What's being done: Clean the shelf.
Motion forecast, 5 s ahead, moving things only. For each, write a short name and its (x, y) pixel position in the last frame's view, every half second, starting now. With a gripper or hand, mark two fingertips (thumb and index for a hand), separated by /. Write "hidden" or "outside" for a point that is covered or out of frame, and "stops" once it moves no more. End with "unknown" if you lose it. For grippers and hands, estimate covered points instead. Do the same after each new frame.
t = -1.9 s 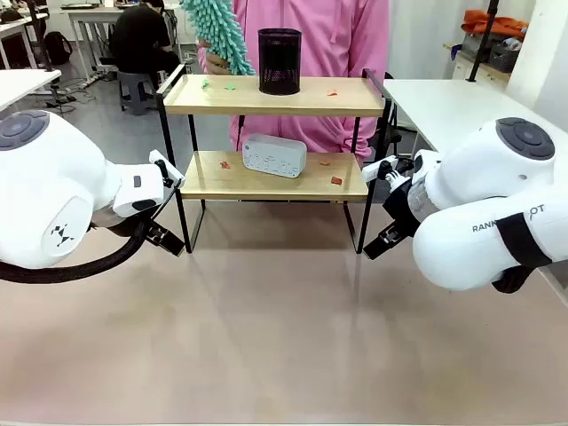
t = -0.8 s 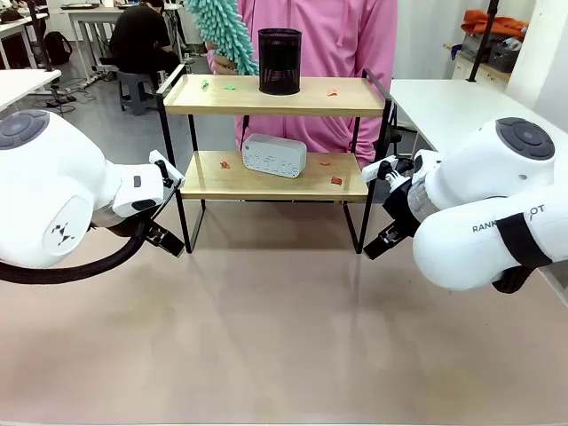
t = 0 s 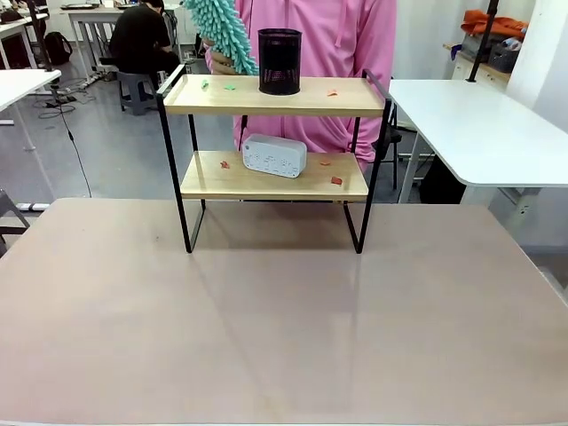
teal microfiber duster: (211, 16) (209, 16) (146, 46) (120, 79) (112, 97) (107, 97) (104, 95) (102, 94) stops
hand on the left: (213, 43)/(232, 62) (209, 42)/(229, 62) (186, 42)/(180, 59) (155, 58)/(151, 74) (146, 71)/(143, 87) (141, 70)/(139, 86) (138, 68)/(137, 85) stops
robot's left gripper: outside outside outside outside outside outside outside (26, 73)/(41, 125) (42, 79)/(56, 129) (50, 90)/(58, 121) (52, 92)/(60, 119)

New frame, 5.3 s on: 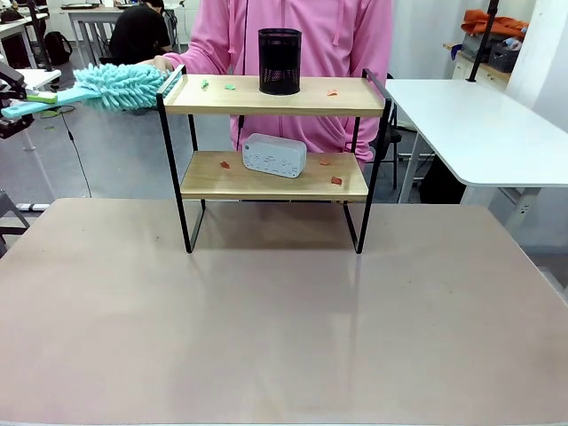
teal microfiber duster: (100, 91) (101, 89) (66, 74) (31, 122) (31, 128) (31, 133) (31, 134) (31, 134) (29, 127) (20, 73) (25, 44)
black mesh pen holder: (280, 61) (280, 61) (280, 61) (280, 61) (282, 60) (284, 59) (296, 39) (311, 14) (301, 14) (296, 14) (312, 12)
hand on the left: (137, 65)/(134, 83) (130, 103)/(127, 114) outside outside outside outside outside outside outside outside outside
hand on the right: outside outside outside outside outside (297, 30)/(296, 53) (306, 18)/(300, 35) (318, 2)/(306, 12) (308, 1)/(298, 10) (304, 1)/(296, 10) (321, 1)/(312, 8)
robot's left gripper: (57, 101)/(60, 112) (59, 104)/(60, 111) outside outside outside outside outside outside outside outside outside

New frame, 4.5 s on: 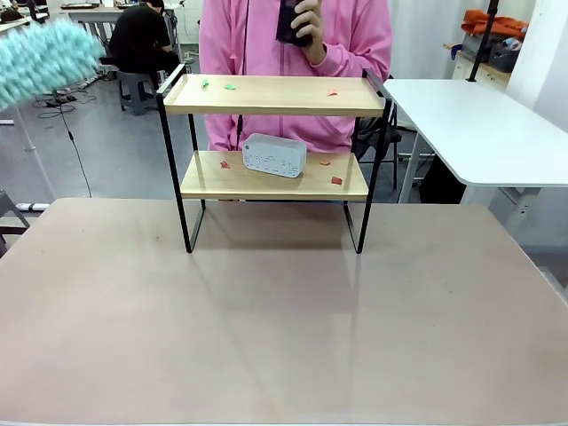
teal microfiber duster: (20, 73) (25, 44) (31, 16) (75, 33) (113, 30) (124, 31) (146, 30) (165, 55) (185, 72) (222, 77) (268, 81)
black mesh pen holder: (296, 14) (312, 12) (328, 11) (337, 10) stops
small green paper scrap: (230, 87) (230, 87) (230, 87) (230, 87) (230, 87) (230, 87) (230, 87) (230, 87) (230, 87) (259, 90) (306, 96)
hand on the right: (304, 1)/(296, 10) (321, 1)/(312, 8) (338, 1)/(329, 6) (347, 1)/(338, 6) stops
robot's left gripper: outside outside outside (4, 49)/(1, 55) (84, 47)/(79, 52) (84, 49)/(80, 54) (121, 60)/(115, 64) (145, 95)/(138, 98) (165, 105)/(158, 107) (197, 106)/(190, 107) (238, 110)/(232, 111)

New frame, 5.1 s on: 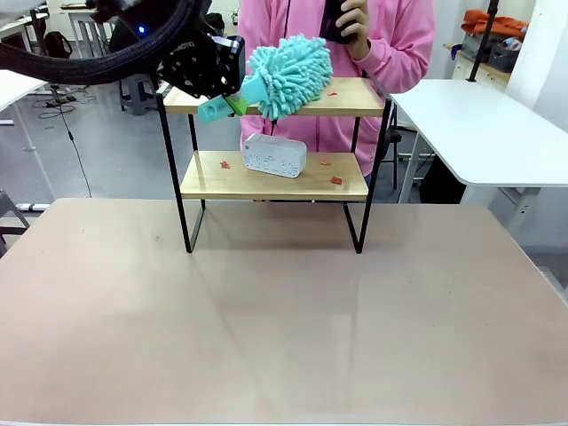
teal microfiber duster: (277, 82) (284, 90) (253, 107) (224, 86) (105, 84) (9, 129) (13, 148) (13, 146) (13, 146) (13, 146) (31, 168)
black mesh pen holder: (340, 12) (341, 12) (342, 12) (341, 12) (333, 10) (320, 8) (288, 59) stops
white power strip: (274, 155) (274, 155) (274, 155) (274, 155) (274, 155) (274, 155) (274, 155) (274, 155) (272, 151) (277, 40) (280, 29)
long green paper scrap: hidden (333, 128) (335, 296) (335, 305) stops
small green paper scrap: (316, 98) (334, 125) (315, 254) stops
orange paper scrap: (332, 92) (354, 104) (351, 241) stops
hand on the right: (350, 1)/(342, 8) (351, 1)/(343, 9) (351, 1)/(343, 9) (351, 1)/(342, 10) (343, 0)/(334, 6) (332, 0)/(323, 2) (313, 10)/(296, 53) outside (277, 131)/(256, 143) (291, 32)/(277, 44) (292, 21)/(276, 35)
robot's left gripper: (242, 110)/(236, 111) (230, 113)/(225, 114) (157, 118)/(156, 119) (124, 97)/(125, 99) outside outside outside outside outside outside outside

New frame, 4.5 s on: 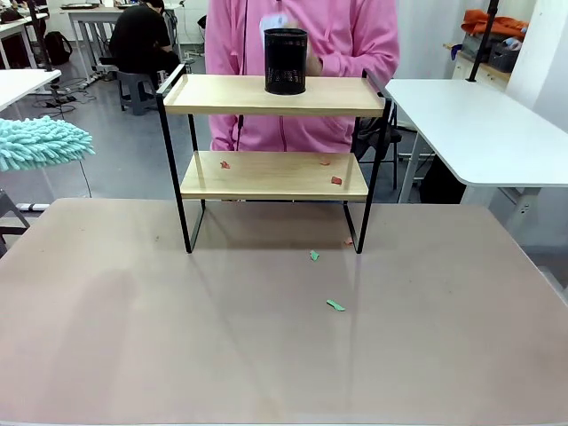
teal microfiber duster: (13, 146) (31, 168) (48, 189) (72, 201) (114, 185) (132, 190) (156, 189) (184, 175) (198, 165) stops
white power strip: (277, 40) (280, 29) (283, 19) (289, 10) (306, 7) (317, 6) (327, 6) (334, 7) stops
hand on the right: (291, 32)/(277, 44) (292, 21)/(276, 35) (294, 10)/(275, 26) (298, 2)/(278, 19) (314, 1)/(296, 18) (325, 1)/(305, 18) (335, 1)/(315, 17) (341, 1)/(322, 18) (345, 1)/(326, 20) (344, 1)/(327, 18) (343, 1)/(333, 6)
robot's left gripper: outside outside outside outside (23, 224)/(21, 228) (27, 226)/(25, 230) (92, 230)/(88, 233) (152, 206)/(147, 209) (175, 201)/(169, 203) (197, 201)/(191, 202) (194, 209)/(188, 210)

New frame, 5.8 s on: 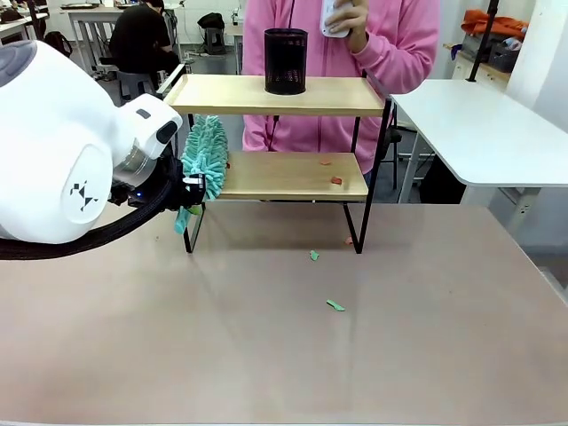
teal microfiber duster: (203, 168) (242, 169) (289, 168) (308, 169) (305, 171) (290, 183) (274, 194) (257, 195) (253, 186) (237, 148) (209, 99)
red paper scrap: (227, 165) (268, 167) (316, 172) (336, 176) (338, 181) (335, 220) (332, 258) (331, 273) stops
orange paper scrap: (325, 162) (325, 162) (325, 162) (343, 163) hidden hidden (328, 241) (328, 253) (328, 261) stops
red paper scrap: (336, 180) (336, 180) (336, 180) (336, 181) (335, 185) (335, 231) (335, 277) (334, 296) stops
robot's left gripper: (197, 211)/(191, 212) (230, 213)/(224, 213) (269, 210)/(264, 209) (275, 206)/(270, 205) (260, 207)/(256, 204) (242, 207)/(239, 203) (216, 226)/(213, 222) (178, 234)/(176, 230) (163, 209)/(162, 205) (142, 204)/(143, 199) (94, 135)/(93, 133)

